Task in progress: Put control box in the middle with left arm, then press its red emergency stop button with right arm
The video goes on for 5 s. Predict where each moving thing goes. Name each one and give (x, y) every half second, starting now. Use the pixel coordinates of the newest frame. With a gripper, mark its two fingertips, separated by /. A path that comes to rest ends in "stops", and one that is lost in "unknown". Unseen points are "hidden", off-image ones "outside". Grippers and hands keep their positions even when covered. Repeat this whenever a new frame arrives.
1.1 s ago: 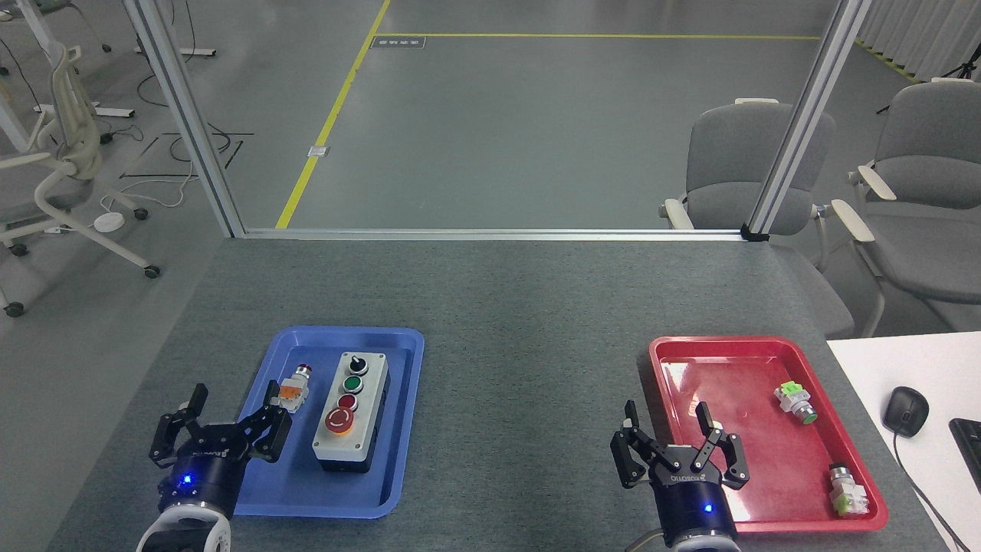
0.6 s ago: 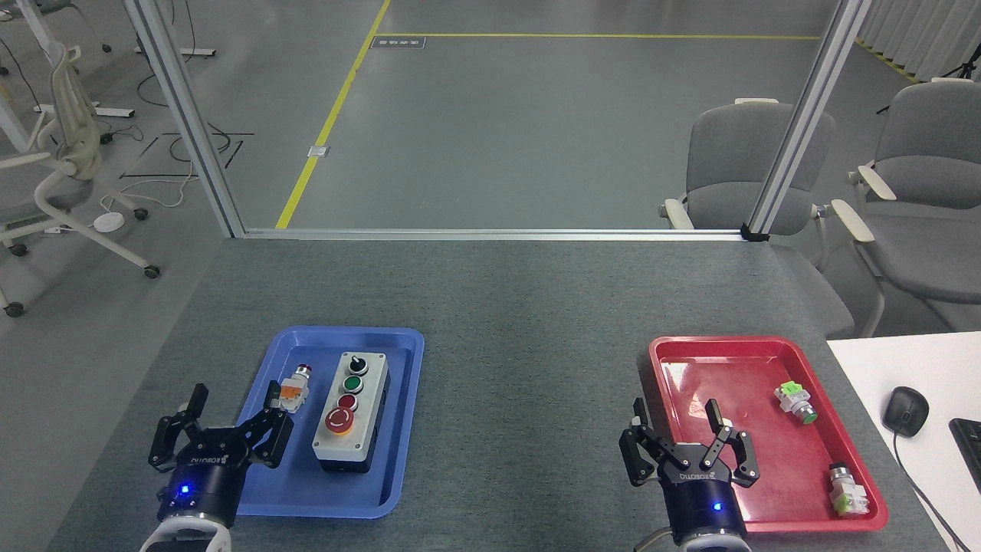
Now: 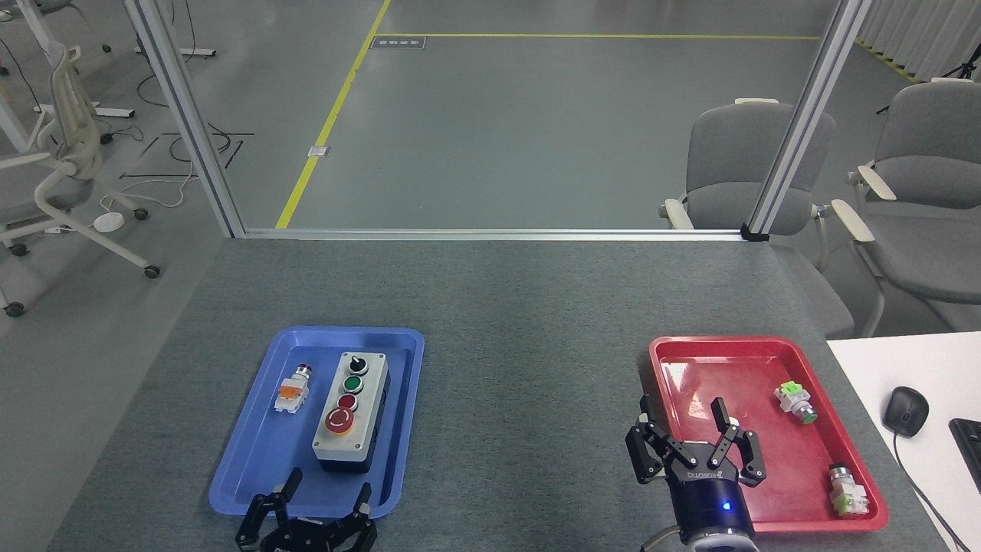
grey control box with buttons: (351, 409) (351, 409) (351, 407) (353, 405) (353, 405) (357, 400) (351, 336) (496, 381) (554, 418) (559, 430) (549, 434)
robot's left gripper: (296, 468)/(359, 480) (314, 445)/(375, 455) (316, 444)/(376, 451) (305, 444)/(364, 449) (308, 433)/(366, 437) (347, 411)/(360, 412) (343, 349)/(343, 349) (515, 400)/(515, 400) (548, 430)/(554, 434) (529, 431)/(568, 458) (516, 423)/(568, 458)
robot's right gripper: (710, 398)/(645, 397) (712, 405)/(647, 404) (714, 410)/(649, 410) (714, 410)/(649, 410) (711, 409)/(646, 408) (710, 408)/(646, 408) (709, 409)/(644, 409) (709, 410)/(644, 410) (704, 411)/(640, 410) (701, 411)/(637, 410) (696, 414)/(632, 412)

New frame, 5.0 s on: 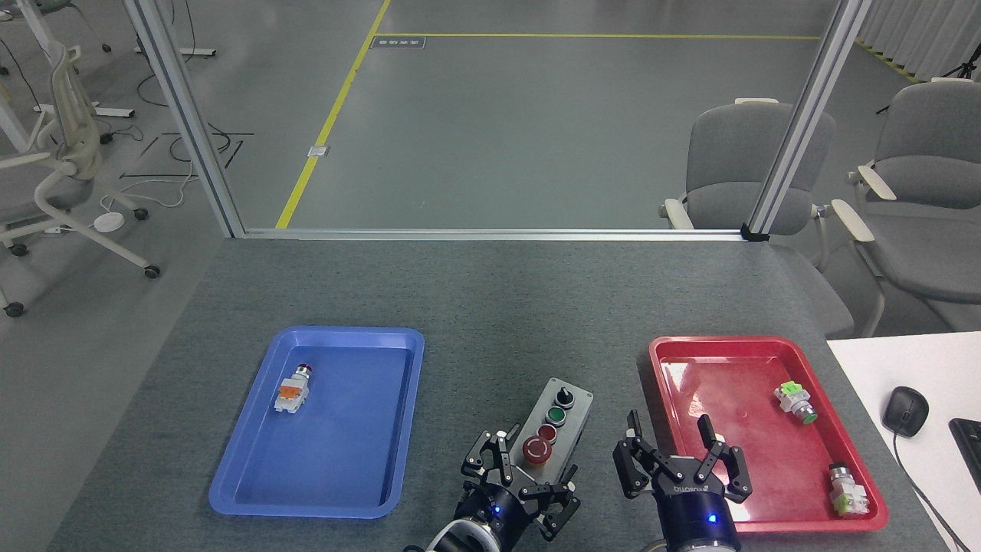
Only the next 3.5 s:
robot's left gripper: (520, 425)/(572, 460) (351, 431)/(403, 467) (135, 368)/(201, 370) (152, 357)/(210, 336) (192, 351)/(253, 337) (189, 356)/(251, 340) (231, 385)/(288, 367) (233, 385)/(290, 367)
robot's right gripper: (697, 414)/(633, 412) (683, 407)/(624, 407) (617, 403)/(614, 403) (561, 403)/(561, 403) (511, 411)/(511, 411) (496, 431)/(496, 431) (504, 427)/(504, 427) (591, 381)/(533, 393)

